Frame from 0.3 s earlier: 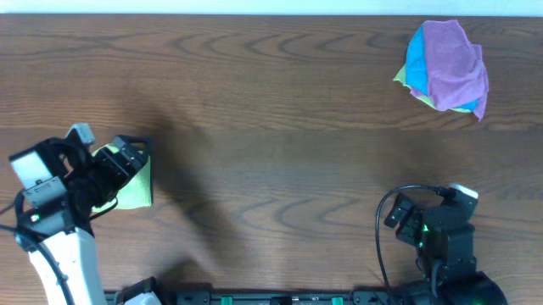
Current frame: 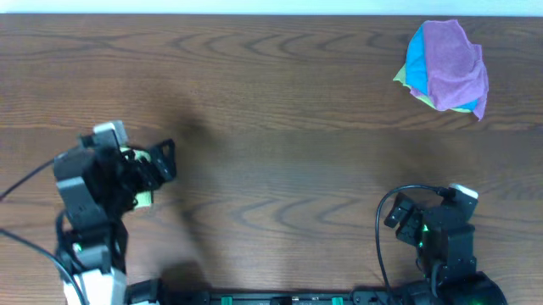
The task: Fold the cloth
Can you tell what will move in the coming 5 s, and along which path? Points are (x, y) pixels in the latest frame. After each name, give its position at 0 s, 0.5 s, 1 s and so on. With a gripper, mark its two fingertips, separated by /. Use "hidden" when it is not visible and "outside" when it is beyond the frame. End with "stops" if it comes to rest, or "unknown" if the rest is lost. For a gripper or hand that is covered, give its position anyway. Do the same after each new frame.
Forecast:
robot's left gripper: (140, 148)/(175, 144) (144, 182)/(181, 182) (146, 183)/(187, 190) stops
robot's right gripper: (399, 194)/(443, 213) (399, 194)/(443, 213) (399, 195)/(443, 213) (399, 195)/(443, 213) (399, 196)/(443, 215) (384, 209)/(430, 209) (378, 216)/(423, 210) (383, 214)/(428, 212) stops

